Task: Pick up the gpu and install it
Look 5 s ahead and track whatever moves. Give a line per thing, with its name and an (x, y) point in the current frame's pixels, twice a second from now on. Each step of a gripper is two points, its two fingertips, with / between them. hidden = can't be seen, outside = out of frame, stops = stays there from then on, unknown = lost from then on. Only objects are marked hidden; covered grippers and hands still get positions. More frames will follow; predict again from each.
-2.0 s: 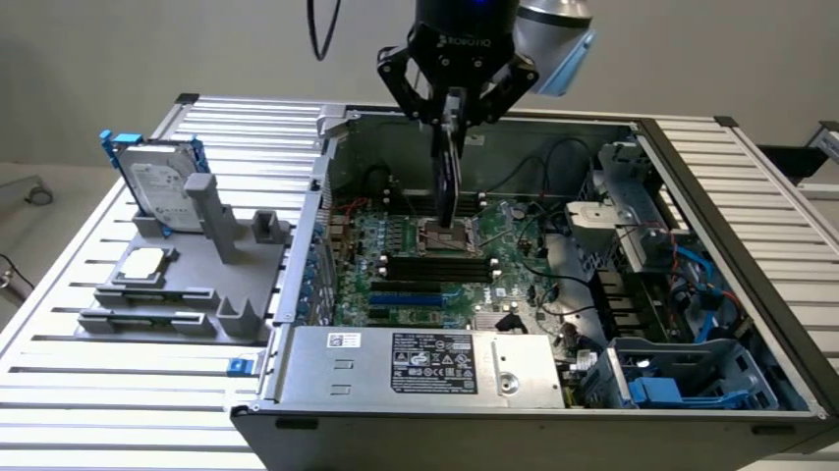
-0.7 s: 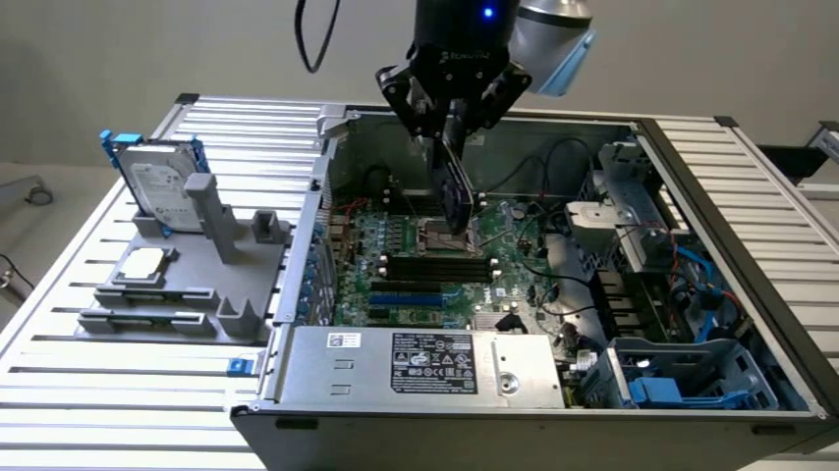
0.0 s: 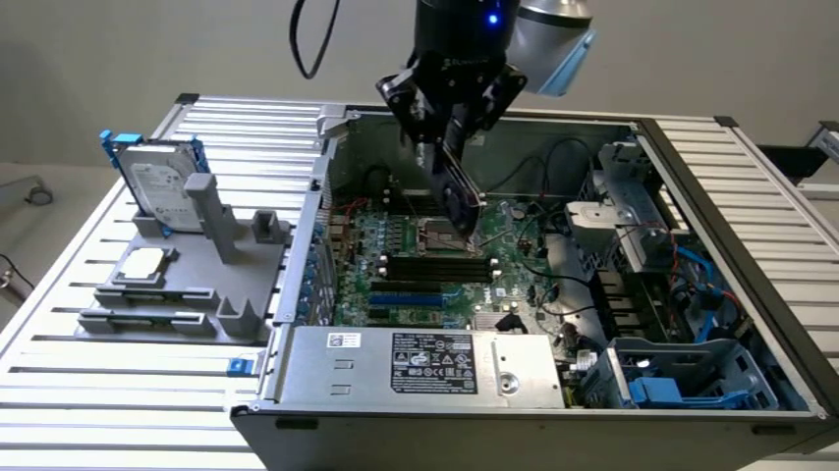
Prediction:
black graphics card: (446, 178) (445, 180) (444, 181) (443, 182) (441, 184) (440, 185) (439, 187) stops
gripper: (447, 163)/(433, 167) (447, 166)/(433, 170) (446, 168)/(433, 173) (445, 171)/(433, 176) (445, 173)/(434, 179) (445, 175)/(435, 182) (445, 177)/(437, 185) (446, 178)/(438, 187) (446, 180)/(440, 189) stops

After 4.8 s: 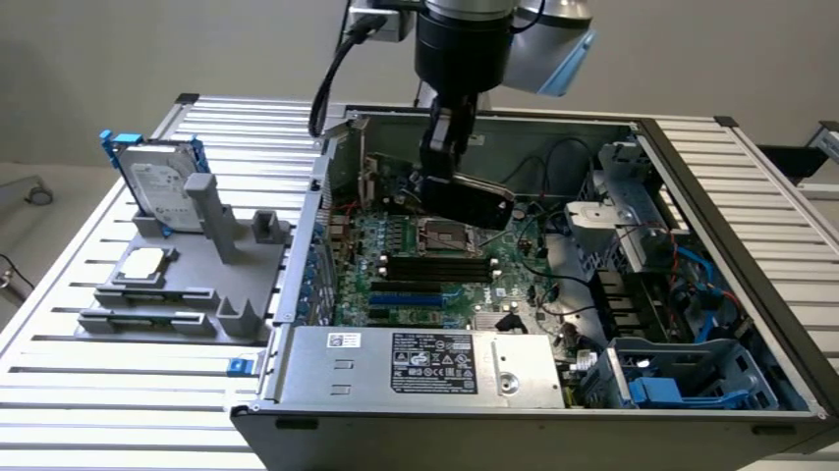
black graphics card: (437, 192) (436, 194) (434, 197) (432, 202) (430, 207) (427, 213) (425, 220) (423, 230) (421, 237) (418, 241) (416, 246)
gripper: (445, 183)/(441, 193) (444, 185)/(441, 195) (443, 187)/(442, 197) (442, 190)/(442, 201) (439, 198)/(439, 208) (432, 204)/(432, 215) (431, 212)/(431, 223) (429, 224)/(429, 235) (427, 227)/(427, 239) (425, 231)/(425, 243) (422, 236)/(422, 248)

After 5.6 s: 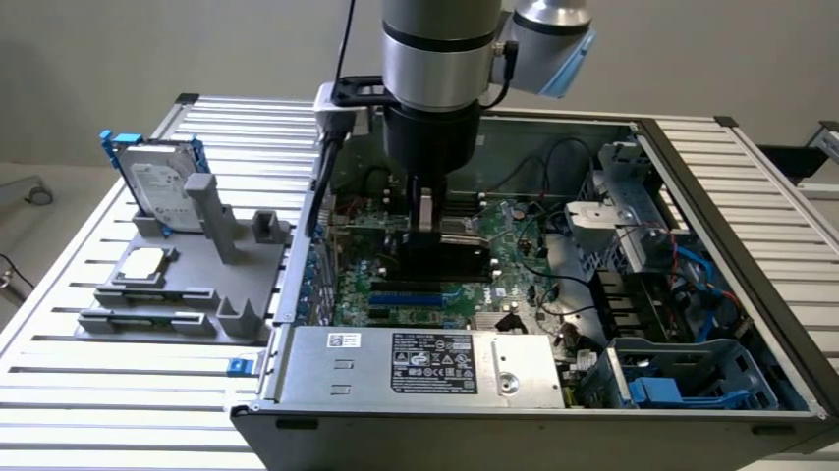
black graphics card: (413, 251) (411, 253) (410, 255) (409, 256) (408, 258) (407, 260) (406, 261) stops
gripper: (420, 240)/(420, 252) (418, 243)/(418, 255) (417, 245)/(417, 257) (417, 247)/(417, 259) (416, 249)/(416, 261) (415, 250)/(415, 262) (415, 251)/(415, 263) stops

